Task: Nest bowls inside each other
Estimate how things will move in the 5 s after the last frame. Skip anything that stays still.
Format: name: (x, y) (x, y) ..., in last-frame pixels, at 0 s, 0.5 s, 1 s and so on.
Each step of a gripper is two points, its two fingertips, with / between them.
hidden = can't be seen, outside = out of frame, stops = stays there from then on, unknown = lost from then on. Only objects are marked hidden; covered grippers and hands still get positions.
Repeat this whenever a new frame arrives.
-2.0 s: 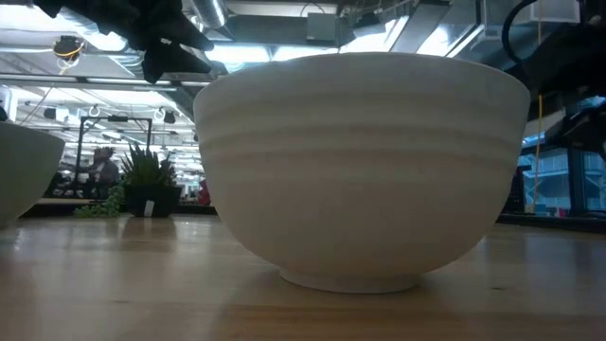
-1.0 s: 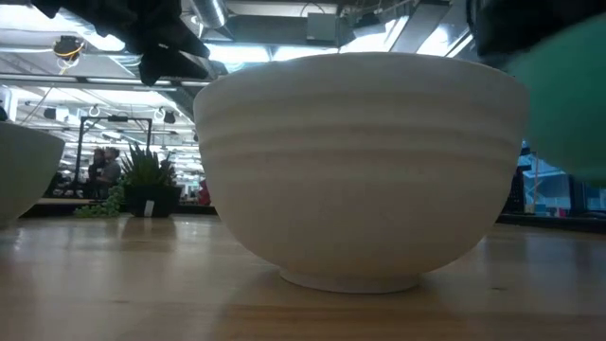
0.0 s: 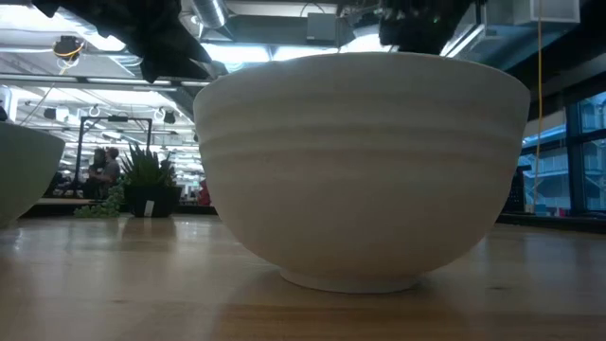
robot's left gripper: (207, 77)/(210, 62) (207, 77)/(210, 63) (207, 77)/(210, 63) (207, 78)/(210, 64) (207, 78)/(210, 64) (207, 78)/(210, 64) (207, 78)/(209, 64) (207, 72)/(203, 56) (210, 79)/(200, 62) (129, 113)/(106, 101) (65, 129)/(15, 111)
robot's right gripper: (392, 93)/(392, 93) (378, 111)/(378, 112) (388, 131)/(389, 131) (385, 141)/(386, 141) (382, 137)/(384, 140) (370, 115)/(375, 121) (378, 35)/(380, 46) (430, 27)/(428, 45) (439, 50)/(436, 71) stops

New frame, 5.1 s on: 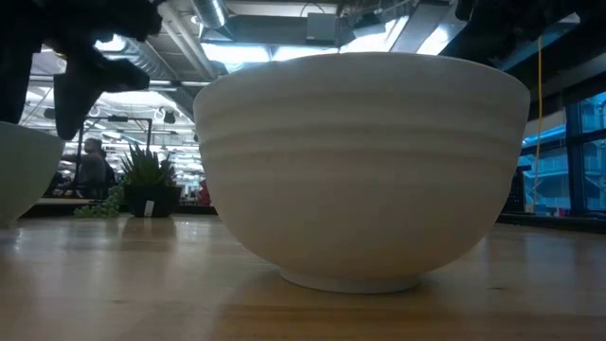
pale green bowl: (2, 175) (6, 174) (9, 173) (115, 138) (267, 73) (319, 65) (333, 68) hidden hidden hidden hidden
robot's left gripper: (62, 138)/(11, 123) (49, 171)/(4, 164) (52, 170)/(47, 169) (126, 165)/(126, 165) (298, 60)/(298, 60) (317, 60)/(318, 60) (332, 84)/(332, 84) (348, 121)/(348, 121) (348, 119)/(351, 117) (361, 90)/(366, 82) (336, 10)/outside
robot's right gripper: (439, 49)/(436, 70) (439, 49)/(435, 69) (439, 49)/(435, 70) (440, 46)/(436, 69) (441, 47)/(436, 69) (439, 50)/(436, 70) (442, 54)/(438, 74) (443, 56)/(440, 76) (444, 57)/(440, 76) (447, 61)/(444, 81) (447, 61)/(444, 80)

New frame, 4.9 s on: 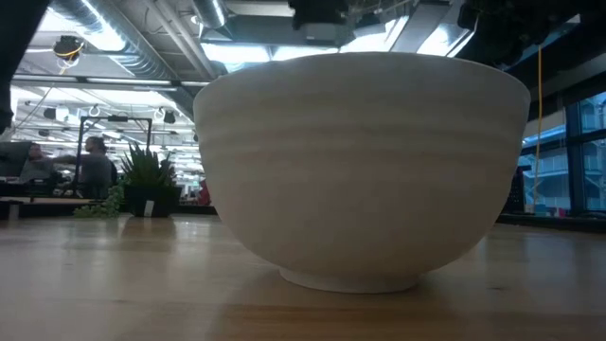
white ribbed bowl: (362, 167) (362, 167) (362, 167) (362, 167) (362, 167) (362, 167) (362, 167) (362, 167) (383, 152) (417, 128) (445, 109)
robot's left gripper: (344, 21)/(348, 11) (283, 10)/outside (243, 37)/(242, 21) (237, 34)/(234, 15) (233, 28)/(226, 7) (214, 24)/(202, 1) (198, 12)/outside (195, 15)/outside (192, 20)/outside stops
robot's right gripper: (448, 61)/(444, 81) (439, 50)/(436, 71) (434, 42)/(431, 63) outside/(445, 35) outside/(430, 35) (406, 18)/(402, 68) (414, 63)/(422, 107) (422, 80)/(441, 123) (437, 123)/(455, 158) (436, 133)/(441, 144) (440, 138)/(441, 139)

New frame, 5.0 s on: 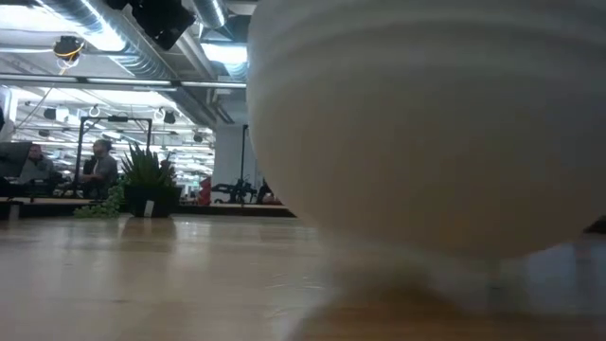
white ribbed bowl: (445, 109) (437, 61) (403, 17) (387, 46) (377, 102) (375, 123) (376, 134) stops
robot's left gripper: (190, 22)/outside (187, 28)/(166, 2) (187, 28)/(166, 2) (200, 40)/(187, 20) (203, 36)/(191, 17) (203, 37)/(191, 17) (202, 38)/(190, 18) (200, 41)/(187, 22) (201, 41)/(188, 22) (210, 51)/(204, 38) (200, 53)/(198, 41)
robot's right gripper: (440, 138)/(441, 139) (435, 99)/(435, 100) (426, 17)/(426, 17) (403, 36)/(403, 36) (390, 89)/(390, 89) (387, 105)/(387, 105) (386, 113)/(387, 114) (376, 97)/(380, 102) (396, 13)/(402, 22) (432, 8)/(434, 20) (447, 28)/(446, 41)

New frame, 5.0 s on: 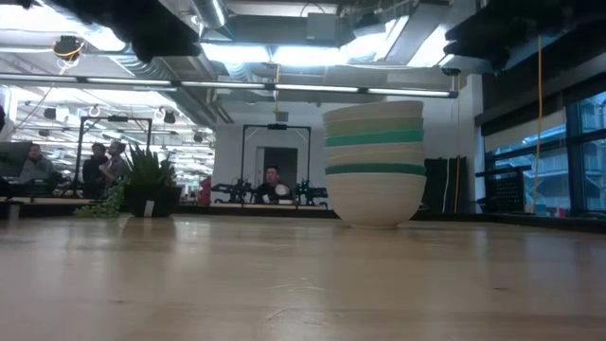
robot's left gripper: (200, 53)/(198, 41) (199, 80)/(200, 71) (197, 93)/(201, 88) (192, 103)/(198, 99) (186, 120)/(192, 118) stops
robot's right gripper: (447, 28)/(446, 41) (451, 56)/(452, 67) (452, 72)/(458, 79) (457, 89)/(464, 94) (459, 93)/(466, 98) (461, 97)/(469, 101) (461, 97)/(469, 101) (461, 97)/(469, 101) (461, 97)/(469, 101) (461, 96)/(469, 101) (463, 88)/(470, 93)

